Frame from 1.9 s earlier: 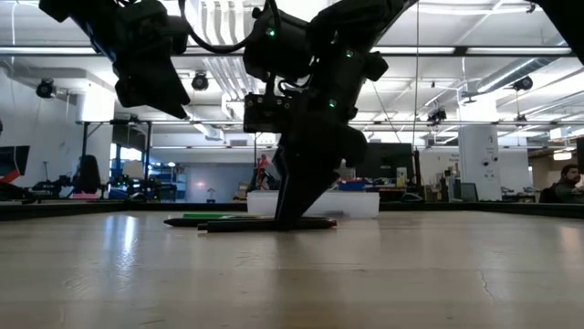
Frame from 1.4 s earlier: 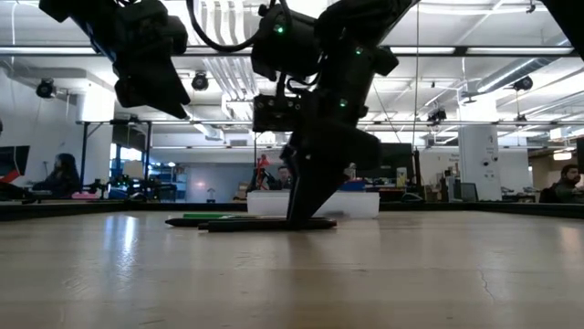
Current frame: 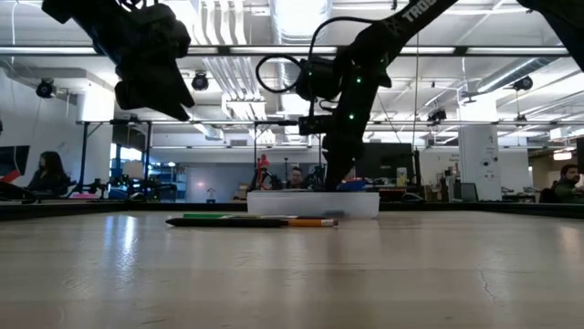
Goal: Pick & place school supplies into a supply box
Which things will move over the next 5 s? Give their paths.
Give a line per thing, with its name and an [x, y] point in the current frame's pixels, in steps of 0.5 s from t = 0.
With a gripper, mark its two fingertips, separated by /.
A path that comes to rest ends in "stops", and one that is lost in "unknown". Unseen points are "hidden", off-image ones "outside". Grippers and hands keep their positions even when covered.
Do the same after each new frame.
thick black pen: [226, 222] [226, 222] [226, 222] [226, 222] [226, 222] [223, 223] [221, 223] [218, 225] [217, 226] [217, 226] [247, 191]
robot's left gripper: [188, 117]/[193, 105] [200, 145]/[204, 134] [195, 180]/[190, 174] [201, 200]/[193, 202] [202, 210]/[194, 213] [211, 218]/[203, 220] [217, 206]/[210, 208] [222, 196]/[213, 195] [223, 229]/[214, 232] [216, 232]/[215, 232] [246, 180]/[246, 180]
robot's right gripper: [326, 193]/[326, 193] [321, 159]/[322, 157] [333, 117]/[333, 117] [352, 132]/[354, 131] [352, 134]/[355, 133] [352, 133]/[355, 133] [352, 133]/[355, 133] [352, 134]/[355, 133] [353, 136]/[357, 136] [355, 137]/[358, 137] [356, 93]/[360, 96]

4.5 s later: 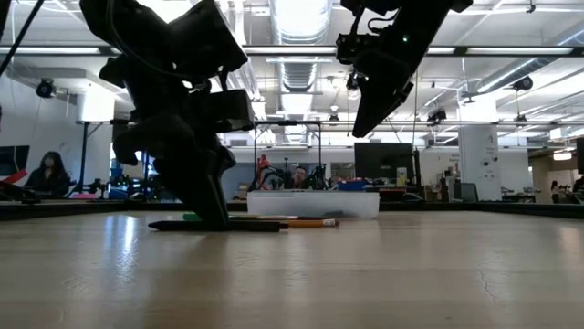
thick black pen: [217, 226] [247, 191] [304, 164] [313, 198] [315, 210] stops
green pen: [231, 217] [231, 217] [231, 217] [231, 217] [231, 217] [231, 217] [231, 217] [231, 217] [231, 217] [251, 207] [277, 194]
robot's left gripper: [216, 232]/[215, 232] [246, 180]/[246, 180] [306, 168]/[307, 168] [306, 190]/[307, 190] [273, 172]/[273, 171] [208, 176]/[208, 174] [206, 155]/[206, 152] [208, 191]/[207, 189] [211, 219]/[208, 221] [213, 223]/[212, 224] [235, 179]/[235, 179]
robot's right gripper: [355, 137]/[358, 137] [356, 93]/[360, 96] [379, 87]/[384, 91] [384, 92]/[390, 96] [374, 100]/[377, 105] [336, 131]/[339, 135] [299, 147]/[302, 150] [317, 144]/[320, 148] [325, 149]/[328, 152] [325, 149]/[328, 152] [323, 135]/[327, 137]

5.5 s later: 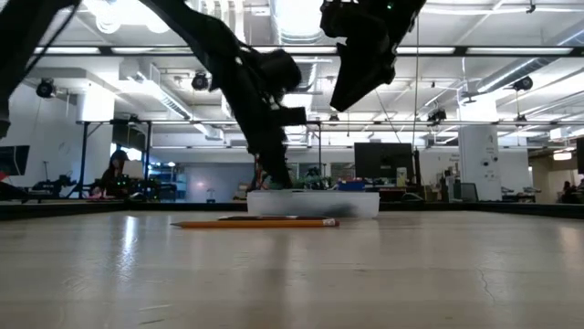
orange pencil: [255, 224] [255, 224] [255, 224] [255, 224] [255, 224] [260, 225] [260, 225] [274, 224] [306, 148] [318, 195] hidden
robot's left gripper: [288, 183]/[289, 184] [271, 154]/[271, 154] [209, 142]/[210, 137] [206, 140]/[208, 134] stops
robot's right gripper: [333, 108]/[338, 111] [342, 117]/[344, 120] [285, 134]/[287, 142] [274, 194]/[276, 195] [270, 211]/[272, 210] [276, 228]/[278, 226] [295, 237]/[294, 234] [304, 231]/[304, 231] [319, 151]/[319, 151] [331, 195]/[331, 195] [332, 184]/[332, 181]

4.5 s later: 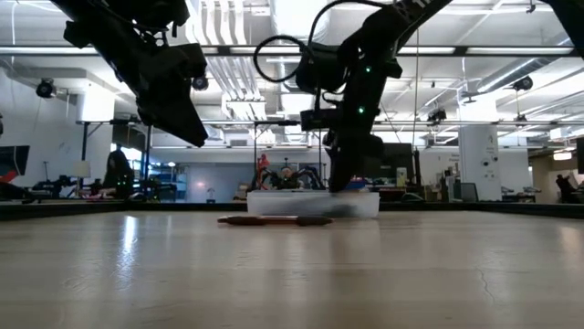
white pen: [273, 218] [273, 218] [273, 218] [274, 218] [277, 218] [276, 217] [276, 219] [279, 213] [298, 181] [300, 170] hidden
robot's left gripper: [203, 143]/[206, 137] [203, 143]/[206, 137] [234, 160]/[233, 156] [273, 190]/[272, 190] [273, 223]/[272, 225] [273, 204]/[272, 204] [270, 206]/[270, 206] [265, 230]/[265, 231] [287, 185]/[287, 185] [294, 165]/[294, 165] [285, 162]/[286, 163]
robot's right gripper: [331, 195]/[331, 195] [332, 184]/[332, 181] [348, 141]/[345, 138] [404, 152]/[403, 151] [403, 145]/[404, 145] [401, 144]/[402, 143] [399, 144]/[402, 143] [399, 144]/[401, 143] [391, 138]/[393, 138] [390, 138]/[393, 138] [360, 143]/[359, 146]

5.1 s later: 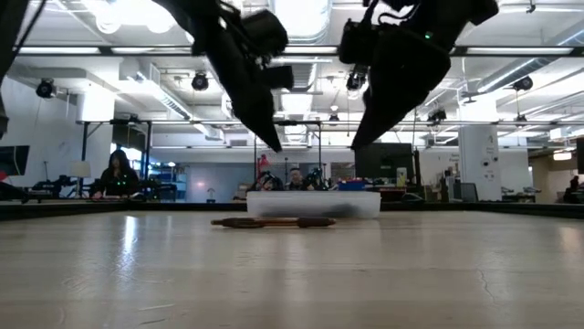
brown pen: [274, 222] [274, 222] [274, 222] [294, 167] [307, 184] [309, 201] [308, 209] stops
robot's left gripper: [279, 151]/[279, 151] [217, 141]/[218, 136] [193, 140]/[195, 134] [193, 143]/[195, 137] [206, 133]/[209, 126] [207, 128]/[213, 114] [219, 53]/[218, 29] [183, 28]/[172, 2] [148, 40]/[134, 14] [159, 89]/[149, 66] [153, 110]/[143, 88]
robot's right gripper: [355, 147]/[353, 150] [293, 196]/[294, 192] [291, 236]/[292, 233] [304, 195]/[304, 195] [329, 181]/[329, 181] [335, 142]/[336, 141] [376, 38]/[376, 52] outside/[445, 21] [478, 2]/[466, 25] [470, 57]/[458, 78] [471, 66]/[459, 86]

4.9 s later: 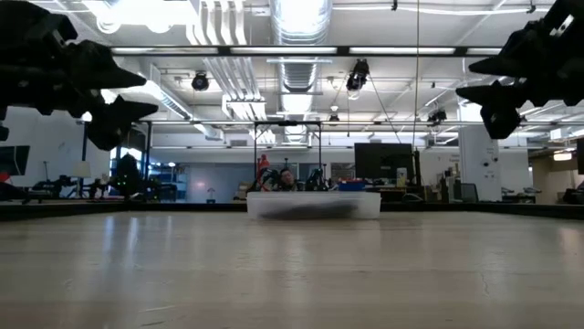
robot's left gripper: [155, 114]/[146, 91] [150, 89]/[138, 65] [150, 94]/[138, 70] [155, 119]/[148, 98] [176, 99]/[180, 77] [206, 138]/[218, 126] [226, 163]/[238, 154] [228, 186]/[241, 178] [243, 197]/[256, 186] [257, 203]/[269, 192] [272, 194]/[282, 184]
robot's right gripper: [469, 72]/[458, 92] [474, 63]/[461, 84] [479, 59]/[464, 81] [455, 67]/[450, 89] [413, 41]/[413, 62] [378, 124]/[390, 137] [375, 151]/[388, 162] [371, 179]/[386, 189] [367, 188]/[382, 198] [372, 192]/[387, 201] [379, 199]/[395, 207]

